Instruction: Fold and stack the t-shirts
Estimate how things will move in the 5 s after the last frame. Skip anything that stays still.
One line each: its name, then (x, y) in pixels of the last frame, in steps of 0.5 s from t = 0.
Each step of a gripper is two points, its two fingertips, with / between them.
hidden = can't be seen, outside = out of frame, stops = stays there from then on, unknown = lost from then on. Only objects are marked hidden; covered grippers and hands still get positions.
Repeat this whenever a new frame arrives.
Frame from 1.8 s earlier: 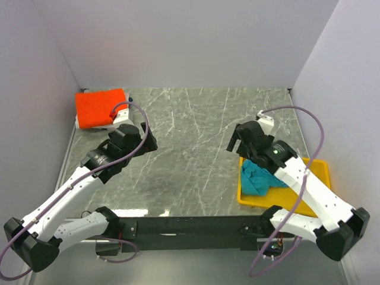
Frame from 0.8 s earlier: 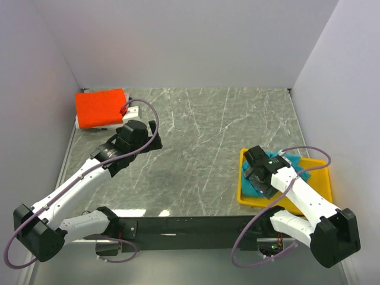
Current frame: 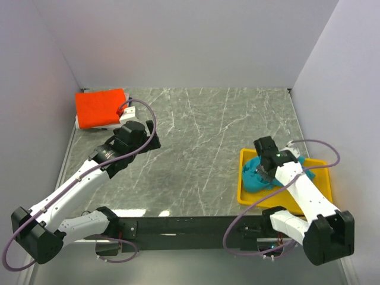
teal t-shirt: (272, 173) (283, 153) (232, 129) (205, 135) (184, 143) (186, 150) (186, 150) (186, 150) (188, 142) (168, 132) (180, 151)
robot's left gripper: (137, 143)/(158, 138) (136, 138)/(157, 131) (135, 137)/(156, 130) (128, 139)/(148, 129) (129, 145)/(149, 135) (142, 156)/(161, 149) (144, 158)/(162, 150) (151, 158)/(164, 153) (159, 148)/(159, 148) (136, 119)/(136, 119) (120, 130)/(139, 124)
robot's right gripper: (265, 175)/(265, 175) (281, 114)/(281, 114) (223, 67)/(223, 67) (195, 35)/(195, 35) (208, 112)/(217, 114) (205, 158)/(213, 158) (209, 162)/(217, 162) (211, 163)/(217, 163) (214, 157)/(214, 157) (225, 128)/(225, 128) (230, 124)/(230, 124)

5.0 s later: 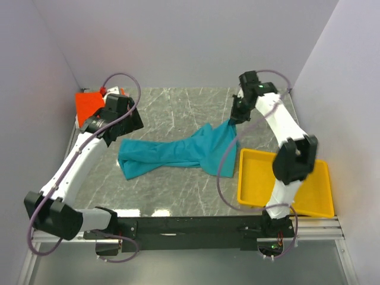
teal t-shirt: (182, 152) (182, 154) (182, 154) (182, 154) (182, 154) (175, 154) (171, 154) (170, 154) (169, 154) (168, 153) (169, 135)
robot's left gripper: (120, 130)/(139, 124) (119, 157)/(133, 150) (116, 160)/(125, 155) (117, 158)/(125, 154) (121, 156)/(121, 155) (111, 152)/(111, 152) (108, 152)/(108, 152) (109, 152)/(109, 152) (109, 152)/(109, 152) (109, 149)/(109, 149) (96, 110)/(96, 110)
robot's right gripper: (230, 124)/(230, 124) (226, 133)/(232, 135) (225, 141)/(230, 143) (224, 141)/(229, 143) (225, 145)/(230, 146) (222, 163)/(227, 163) (221, 176)/(226, 176) (219, 178)/(224, 178) (219, 179)/(221, 179) (218, 171)/(218, 171) (228, 98)/(228, 98)

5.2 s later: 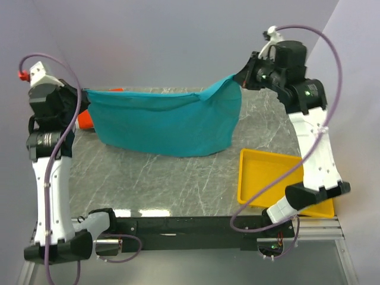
teal t-shirt: (170, 119) (173, 111) (182, 116) (184, 86) (172, 106) (178, 146) (179, 162) (179, 162) (179, 162) (180, 161) (177, 156)
robot's left gripper: (85, 91)/(85, 91) (68, 81)/(68, 81) (103, 81)/(103, 81) (77, 77)/(77, 77) (39, 95)/(39, 95) (104, 128)/(109, 121) (110, 129)/(122, 118) (143, 152)/(155, 143) (144, 156)/(156, 147) (145, 153)/(157, 145) (135, 145)/(148, 138)
robot's right gripper: (235, 77)/(235, 77) (263, 41)/(263, 41) (236, 50)/(236, 50) (262, 34)/(262, 34) (275, 23)/(275, 23) (232, 53)/(233, 53) (217, 107)/(230, 111) (225, 128)/(233, 130) (228, 140)/(233, 141) (228, 145)/(230, 145) (237, 138)/(237, 138)

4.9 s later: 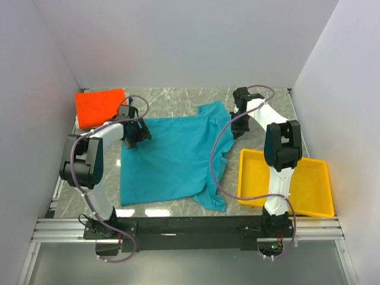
teal t-shirt: (177, 156) (178, 157) (178, 157) (180, 154) (183, 149) (189, 136) stops
robot's left gripper: (137, 146)/(150, 139) (132, 140)/(147, 135) (139, 135)/(153, 129) (140, 150)/(154, 144) (147, 136)/(161, 132) (154, 121)/(167, 117) (152, 111)/(166, 106) (133, 147)/(143, 143) (118, 156)/(125, 152) (118, 162)/(124, 158) (118, 159)/(122, 157)
robot's right gripper: (235, 138)/(235, 138) (237, 132)/(238, 132) (225, 137)/(231, 138) (211, 150)/(217, 151) (217, 145)/(222, 147) (220, 132)/(225, 134) (221, 132)/(226, 133) (222, 127)/(227, 128) (221, 133)/(226, 134) stops

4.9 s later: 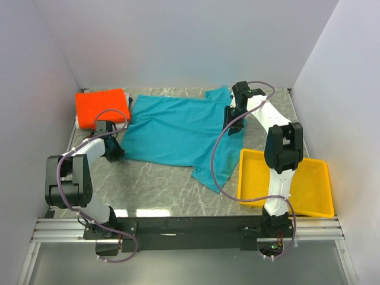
teal t-shirt: (189, 135) (189, 135) (189, 135) (189, 135) (189, 135) (189, 135) (187, 138) (186, 142) (184, 145) (185, 140) (185, 135)
robot's left gripper: (118, 159)/(122, 157) (122, 154)/(122, 154) (123, 154)/(123, 154) (124, 154)/(124, 154) (125, 154)/(125, 154) (125, 154)/(125, 154) (125, 160)/(125, 160) (122, 170)/(122, 170) (118, 171)/(118, 171) (120, 154)/(120, 154) (128, 138)/(128, 138)
robot's right gripper: (223, 133)/(228, 135) (218, 144)/(223, 145) (219, 182)/(224, 182) (213, 190)/(218, 189) (212, 192)/(219, 192) (214, 194)/(215, 194) (215, 199)/(215, 199) (217, 205)/(217, 205) (218, 201)/(218, 201) (221, 171)/(221, 171) (227, 144)/(227, 144)

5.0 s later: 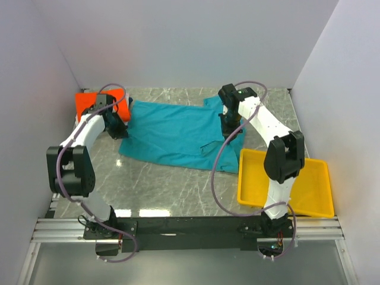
teal t-shirt: (185, 134) (186, 132) (185, 131) (185, 131) (185, 131) (183, 133) (177, 137) (172, 140) stops
robot's left gripper: (128, 136)/(128, 136) (129, 130)/(129, 130) (129, 129)/(129, 129) (126, 129)/(136, 123) (141, 142)/(151, 136) (139, 144)/(149, 138) (126, 150)/(136, 143) (123, 151)/(134, 144) stops
robot's right gripper: (227, 143)/(227, 143) (232, 131)/(232, 131) (230, 132)/(230, 132) (223, 126)/(233, 127) (219, 146)/(229, 147) (223, 159)/(233, 160) (219, 162)/(229, 163) (217, 171)/(228, 171) (220, 175)/(228, 175) (223, 179)/(225, 179) (227, 177)/(227, 177)

